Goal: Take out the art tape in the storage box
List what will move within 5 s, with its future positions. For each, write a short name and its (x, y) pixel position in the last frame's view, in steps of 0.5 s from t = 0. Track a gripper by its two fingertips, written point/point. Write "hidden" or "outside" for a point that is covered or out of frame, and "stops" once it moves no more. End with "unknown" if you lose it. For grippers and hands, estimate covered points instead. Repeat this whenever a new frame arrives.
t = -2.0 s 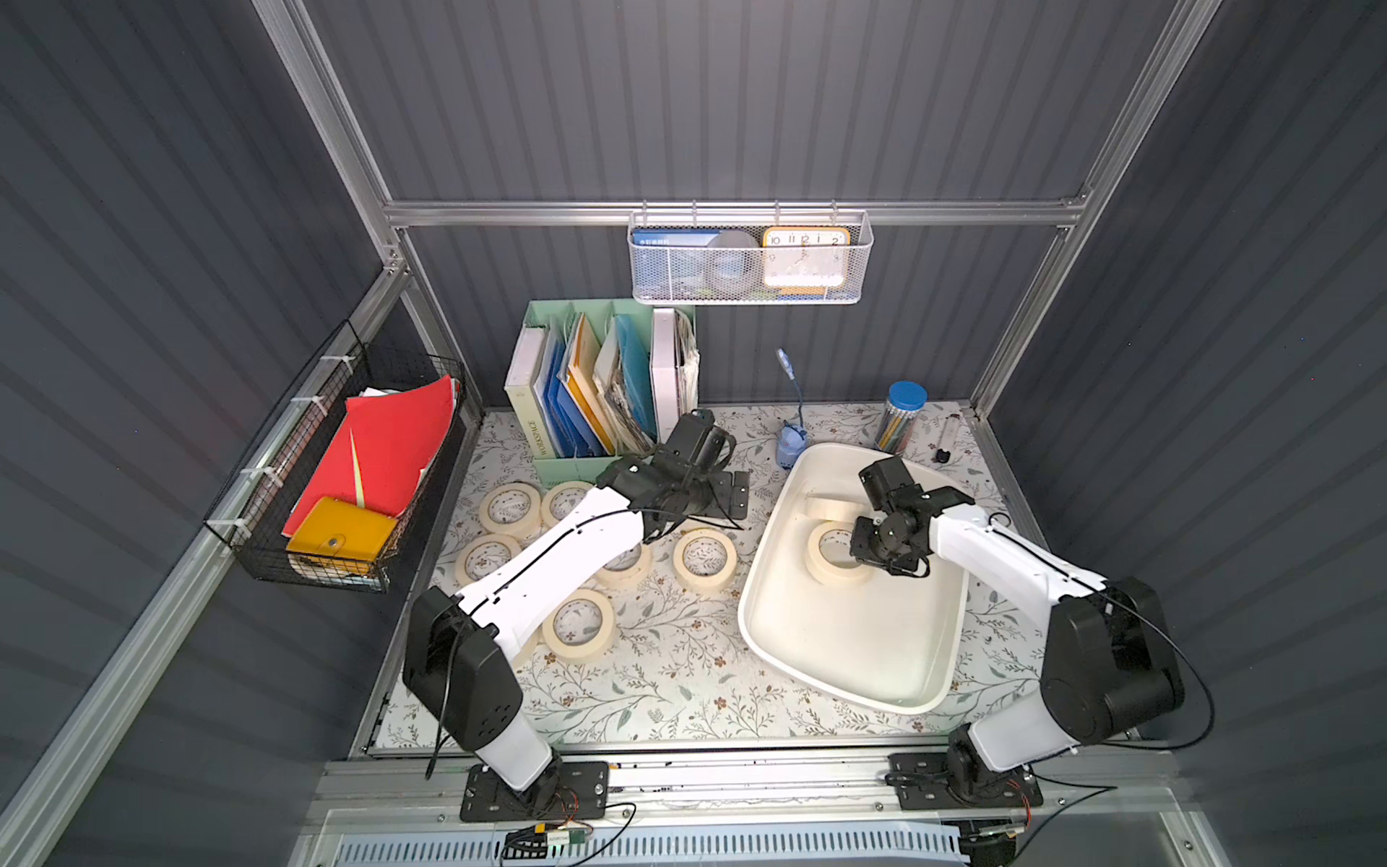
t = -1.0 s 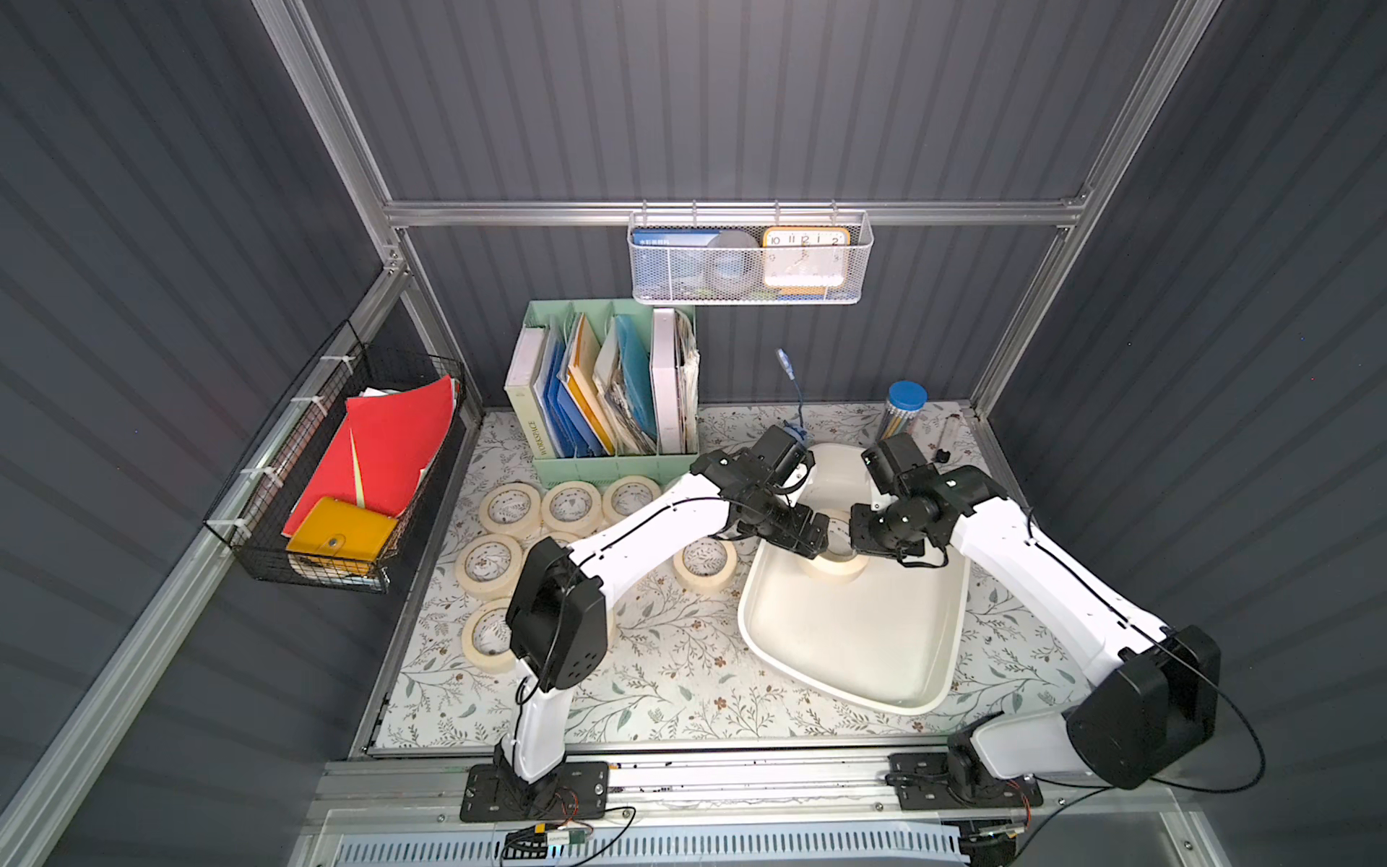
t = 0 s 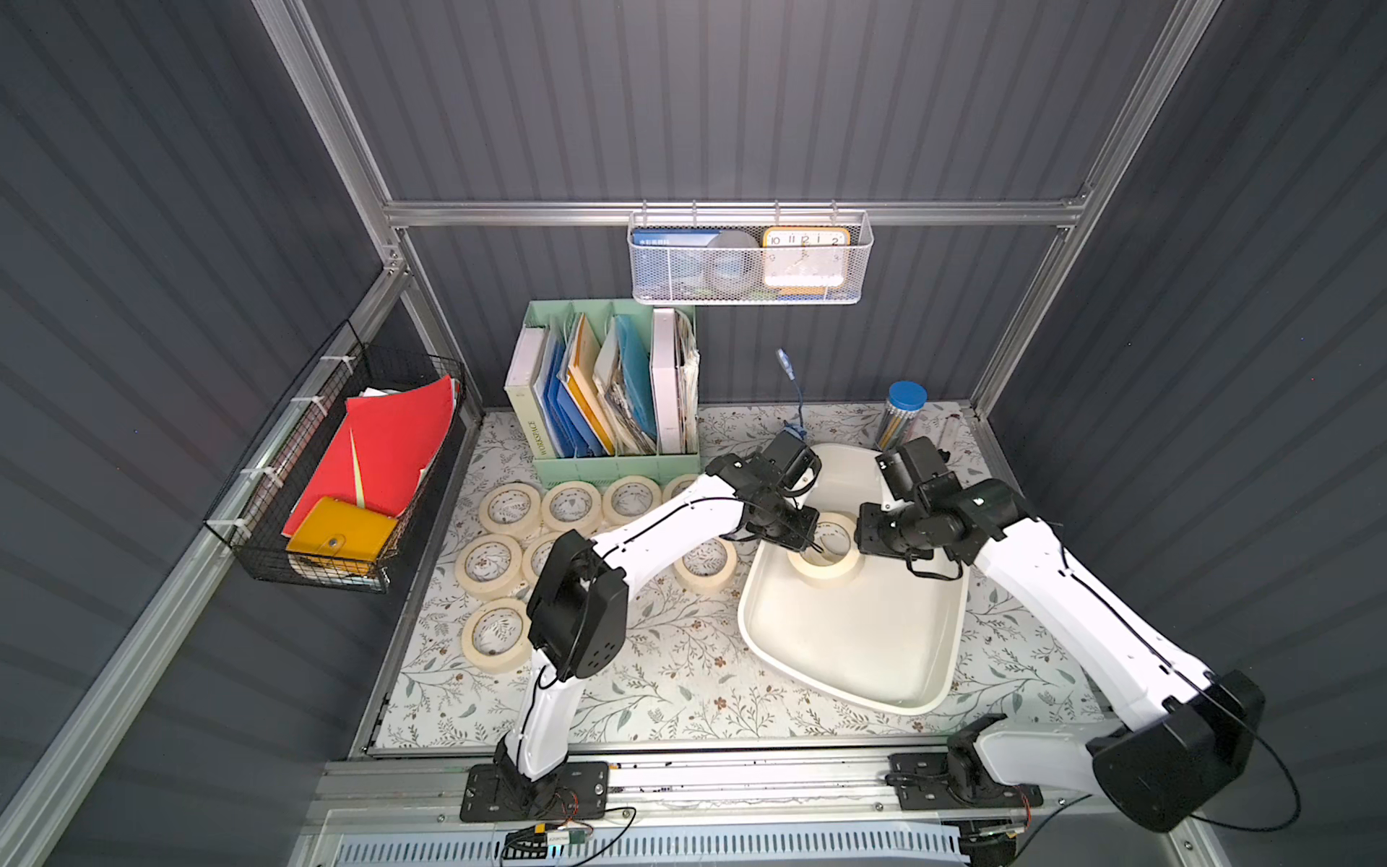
cream masking tape roll: (824, 546) (748, 540) (684, 583) (659, 624) (650, 629) (639, 632) stops
cream masking tape roll: (841, 540) (841, 540) (841, 540) (841, 540) (841, 540) (840, 540) (838, 541) (833, 546) (807, 536) (797, 555) (793, 553)
robot's left gripper: (801, 537)/(811, 541) (728, 520)/(738, 522) (646, 590)/(657, 591) (624, 631)/(636, 630) (615, 630)/(627, 628) (595, 639)/(623, 633) (606, 581)/(651, 573) (653, 537)/(697, 532) (718, 507)/(767, 512) (749, 527)/(794, 538) (770, 539)/(776, 541)
robot's right gripper: (856, 536)/(875, 538) (896, 512)/(925, 518) (870, 523)/(897, 529) (863, 528)/(890, 533) (868, 538)/(895, 543) (863, 546)/(888, 552) (851, 549)/(875, 555) (861, 549)/(871, 551) (825, 540)/(835, 540) stops

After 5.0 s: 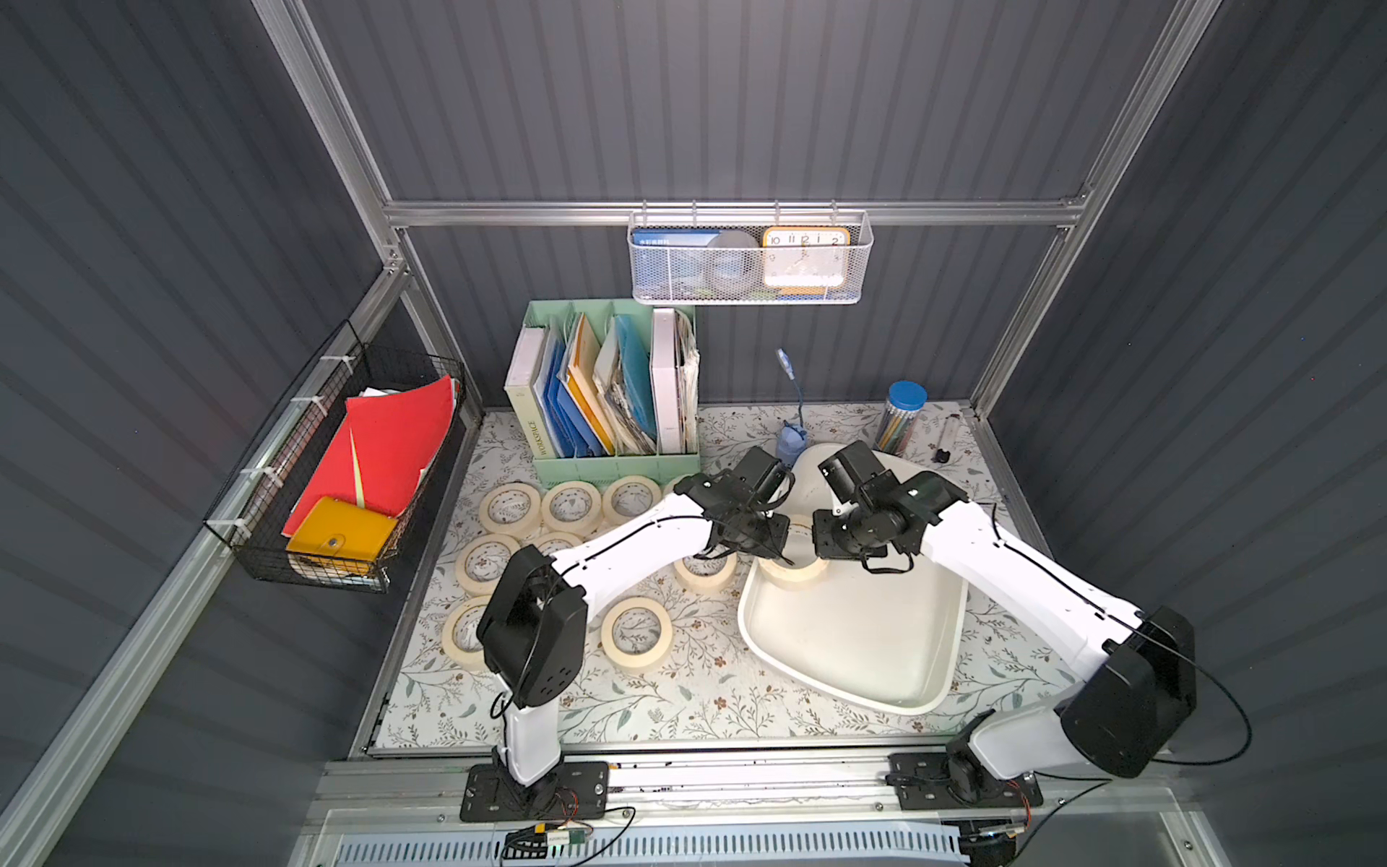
cream masking tape roll: (793, 553) (742, 581) (690, 609) (687, 624) (726, 622) (711, 639) (703, 627) stops
robot's left gripper: (770, 539)/(777, 541) (747, 533)/(757, 536) (654, 582)/(665, 584) (655, 612)/(666, 615) (699, 611)/(709, 614) (681, 629)/(692, 632) (668, 614)/(691, 618) (653, 594)/(705, 604) (536, 539)/(592, 533) (532, 550)/(582, 542) (532, 531)/(580, 524)
robot's right gripper: (819, 544)/(829, 544) (872, 520)/(910, 523) (868, 549)/(904, 554) (869, 546)/(905, 551) (873, 543)/(910, 549) (873, 543)/(910, 549) (873, 548)/(911, 554) (868, 544)/(924, 552) (893, 542)/(949, 551) (893, 525)/(946, 531) (898, 524)/(949, 532)

